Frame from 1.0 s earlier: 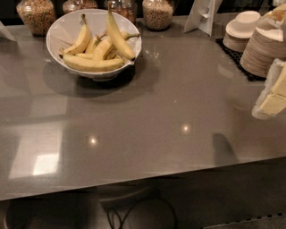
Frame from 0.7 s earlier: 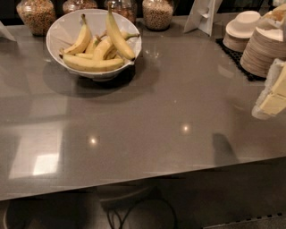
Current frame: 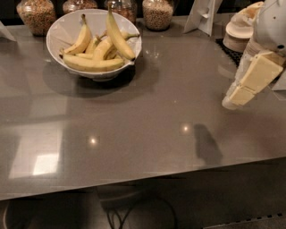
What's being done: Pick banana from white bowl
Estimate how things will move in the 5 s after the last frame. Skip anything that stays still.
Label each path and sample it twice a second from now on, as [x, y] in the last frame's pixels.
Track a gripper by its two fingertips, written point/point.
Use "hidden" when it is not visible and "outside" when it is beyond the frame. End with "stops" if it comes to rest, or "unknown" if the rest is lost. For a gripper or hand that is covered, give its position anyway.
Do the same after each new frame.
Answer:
robot gripper: [230, 107]/[225, 103] [203, 95]/[199, 91] [176, 84]/[173, 80] [155, 75]/[152, 71] [147, 71]/[145, 67] [137, 66]/[134, 62] [126, 61]/[124, 56] [120, 55]/[120, 49] [114, 47]/[119, 42] [114, 42]/[120, 38] [114, 41]/[120, 36]

